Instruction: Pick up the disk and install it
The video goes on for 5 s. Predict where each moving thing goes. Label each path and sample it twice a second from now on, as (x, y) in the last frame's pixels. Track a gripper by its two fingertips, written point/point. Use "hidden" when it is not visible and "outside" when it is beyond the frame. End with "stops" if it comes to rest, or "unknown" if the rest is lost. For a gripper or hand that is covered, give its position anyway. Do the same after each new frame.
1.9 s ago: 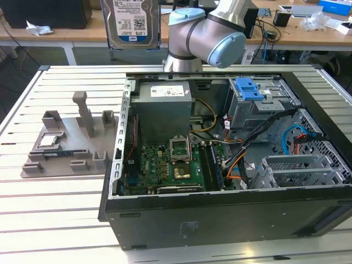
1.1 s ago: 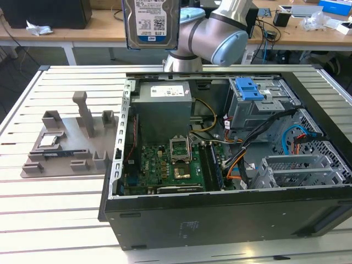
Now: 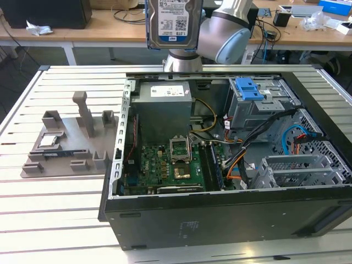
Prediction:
hard disk in blue caddy: (174, 13) (181, 15) (187, 16) (193, 18) (196, 20) (199, 22) (202, 24) (209, 27) (226, 32) (248, 38) (256, 41)
black two-finger gripper: outside outside outside outside (186, 3)/(186, 0) (189, 5)/(189, 1) (193, 7)/(192, 3) (199, 9)/(198, 5) (217, 15)/(216, 10) (241, 22)/(239, 18) (251, 26)/(248, 21)

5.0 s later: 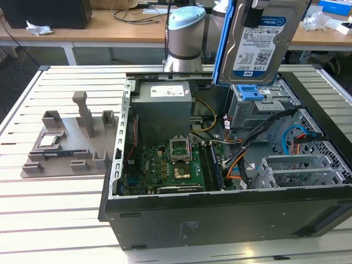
hard disk in blue caddy: (256, 41) (257, 42) (258, 44) (260, 46) (263, 49) (267, 55) (270, 60) (273, 65) (276, 72) (279, 78) (283, 84)
black two-finger gripper: (251, 26)/(248, 21) (251, 27)/(248, 22) (251, 29)/(249, 24) (253, 31)/(250, 26) (255, 35)/(252, 30) (259, 42)/(256, 36) (262, 48)/(259, 43) (265, 54)/(261, 48) (268, 61)/(265, 55) (271, 68)/(268, 62) (275, 76)/(271, 69)

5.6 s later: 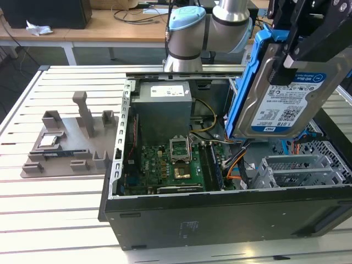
hard disk in blue caddy: (287, 92) (290, 99) (293, 105) (297, 109) (304, 114) (310, 115) (317, 114) (325, 118) (328, 122) (328, 125) (329, 126)
black two-finger gripper: (279, 84)/(275, 78) (282, 92)/(278, 85) (285, 98)/(281, 91) (289, 104)/(285, 97) (297, 109)/(292, 101) (305, 110)/(300, 103) (314, 109)/(309, 102) (325, 113)/(320, 106) (330, 117)/(324, 110) (331, 121)/(325, 114) (332, 121)/(326, 115)

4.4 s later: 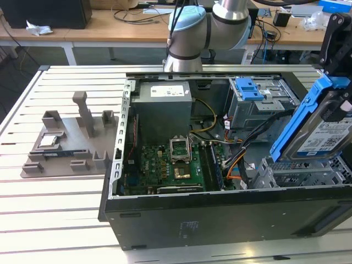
hard disk in blue caddy: (328, 125) (329, 126) (329, 126) (329, 126) (329, 126) (328, 127) (326, 129) (324, 131) (323, 133) (320, 136) (317, 141)
black two-finger gripper: (331, 121)/(325, 114) (332, 121)/(326, 115) (332, 122)/(327, 115) (332, 122)/(327, 115) (332, 122)/(327, 115) (330, 123)/(325, 116) (327, 125)/(322, 118) (326, 126)/(321, 120) (324, 128)/(319, 122) (321, 132)/(316, 125) (317, 137)/(312, 131)

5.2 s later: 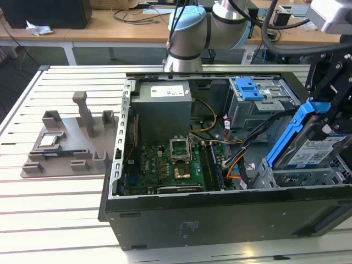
hard disk in blue caddy: (315, 142) (307, 152) (299, 162) (291, 171) stops
black two-finger gripper: (315, 140)/(311, 134) (314, 142)/(308, 132) (313, 144)/(305, 130) (312, 146)/(301, 128) (309, 144)/(302, 132) (306, 141)/(304, 137) (309, 140)/(307, 137) (317, 138)/(315, 135) (328, 135)/(326, 132) (332, 134)/(329, 131) (334, 134)/(331, 130)

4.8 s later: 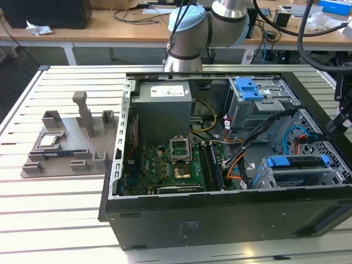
black two-finger gripper: (334, 134)/(331, 130) (334, 134)/(331, 130) (336, 136)/(330, 128) (338, 139)/(328, 125) (335, 141)/(323, 124) (329, 142)/(318, 126) (326, 143)/(315, 127) (323, 144)/(313, 129) (320, 145)/(311, 130) (319, 143)/(312, 133) (317, 140)/(314, 135)

